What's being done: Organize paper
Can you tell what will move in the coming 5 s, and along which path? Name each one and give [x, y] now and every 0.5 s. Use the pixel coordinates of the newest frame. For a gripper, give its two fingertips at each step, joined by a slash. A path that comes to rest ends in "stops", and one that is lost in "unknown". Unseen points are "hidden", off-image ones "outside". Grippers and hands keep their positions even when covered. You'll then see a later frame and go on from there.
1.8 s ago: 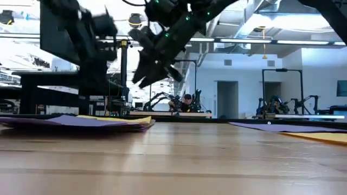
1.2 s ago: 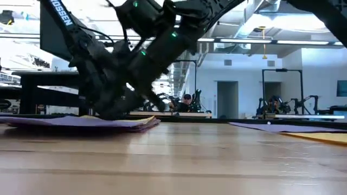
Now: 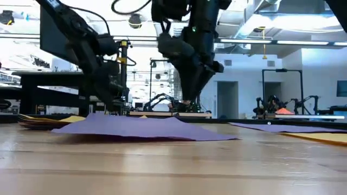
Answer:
purple paper sheet: [142, 128] [142, 128] [148, 128] [169, 128] [167, 128] [166, 129] [164, 130] [171, 130] [219, 118] [252, 116] [284, 114]
yellow paper sheet: [91, 120] [91, 120] [95, 120] [108, 121] [108, 121] [111, 121] [116, 120] [118, 121] [112, 122] stops
stack of purple and yellow paper: [88, 123] [88, 123] [92, 123] [108, 125] [108, 125] [110, 125] [113, 125] stops
left gripper: [108, 110]/[113, 109] [80, 108]/[84, 107] [76, 122]/[79, 121] [91, 122]/[94, 121] [85, 122]/[88, 121] [86, 123]/[89, 122] [88, 123]/[91, 122] [89, 123]/[93, 122] [85, 123]/[88, 122] stops
right gripper: [185, 101]/[190, 101] [203, 110]/[206, 110] [208, 125]/[211, 125] [201, 121]/[205, 122] [199, 112]/[208, 119] [190, 113]/[201, 121] [180, 113]/[190, 122] [187, 113]/[197, 118] [220, 102]/[225, 100] [247, 103]/[251, 101] [275, 104]/[277, 103]

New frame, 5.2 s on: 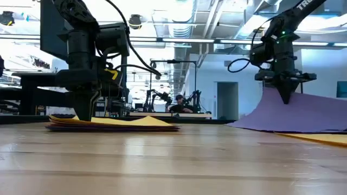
purple paper sheet: [297, 114] [298, 114] [299, 114] [301, 114] [301, 114] [292, 122] [286, 127] stops
left gripper: [85, 122]/[88, 121] [86, 122]/[89, 121] [87, 122]/[91, 121] [87, 122]/[91, 121] [87, 122]/[91, 121] [87, 122]/[91, 121] [89, 110]/[93, 109] [90, 97]/[94, 96] stops
right gripper: [286, 104]/[288, 103] [287, 104]/[289, 103] [288, 103]/[290, 102] [289, 103]/[291, 102] [288, 103]/[291, 102] [286, 94]/[292, 93] [256, 84]/[264, 85] [249, 99]/[256, 100] [271, 123]/[278, 123] [272, 129]/[280, 129] [268, 128]/[276, 128]

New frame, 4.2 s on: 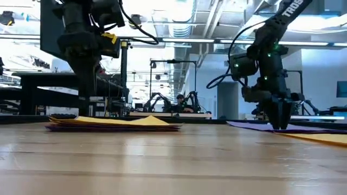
purple paper sheet: [286, 127] [285, 126] [283, 126] [277, 125] stops
yellow paper sheet: [114, 121] [114, 121] [114, 121] [114, 121] [114, 121] [114, 121] [115, 121] [117, 122] [124, 121] [168, 119] [253, 125]
left gripper: [90, 96]/[94, 95] [90, 96]/[93, 95] [89, 97]/[93, 96] [89, 97]/[93, 96] [80, 101]/[85, 100] [91, 108]/[95, 107] [96, 120]/[100, 118] [96, 126]/[99, 125] [98, 119]/[102, 118] [111, 92]/[115, 90] [125, 77]/[129, 75]
right gripper: [276, 129]/[284, 129] [270, 129]/[278, 129] [268, 128]/[276, 128] [265, 122]/[272, 122] [201, 92]/[209, 99] [177, 112]/[191, 119] [175, 119]/[186, 128] [170, 122]/[179, 130] [179, 118]/[182, 120] [200, 91]/[203, 93] outside

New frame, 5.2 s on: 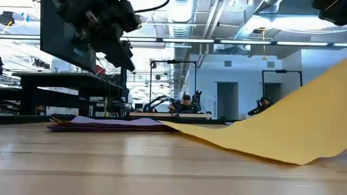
yellow paper sheet: [287, 127] [298, 133] [309, 136] [319, 140] [318, 142] [314, 142] [314, 142] [316, 140] [319, 137] [323, 136] [327, 136]
left gripper: [130, 71]/[134, 69] [154, 110]/[158, 108] [197, 138]/[202, 136] [222, 139]/[227, 137] [243, 134]/[249, 131] [223, 82]/[227, 79] [154, 36]/[157, 34] [109, 36]/[112, 34] [100, 43]/[103, 40] stops
right gripper: outside outside outside outside outside outside [194, 107]/[198, 109] [223, 127]/[228, 129] [262, 142]/[268, 144] [289, 128]/[295, 130] [295, 119]/[301, 121]

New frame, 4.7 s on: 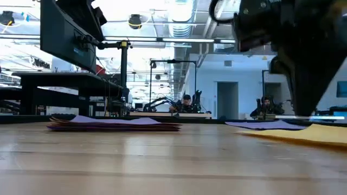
yellow paper sheet: [325, 135] [329, 136] [333, 137] [336, 138] [338, 138] [341, 138] stops
right gripper: [298, 118]/[304, 120] [293, 119]/[299, 121] [289, 120]/[293, 122] [285, 121]/[288, 122] [282, 133]/[286, 135] [292, 140]/[297, 142] [310, 140]/[314, 142] outside outside outside outside

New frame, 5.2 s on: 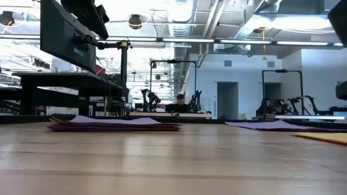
left gripper: [105, 40]/[108, 37] [104, 41]/[107, 39] [102, 42]/[105, 40] [101, 44]/[104, 42] [101, 46]/[104, 44] [101, 57]/[105, 55] [103, 99]/[108, 97] [107, 116]/[112, 113] [108, 128]/[113, 126] stops
right gripper: outside outside outside outside outside [209, 99]/[217, 103] [174, 109]/[191, 118] [168, 115]/[182, 129] [159, 110]/[173, 124] [164, 101]/[177, 114] [168, 102]/[182, 116]

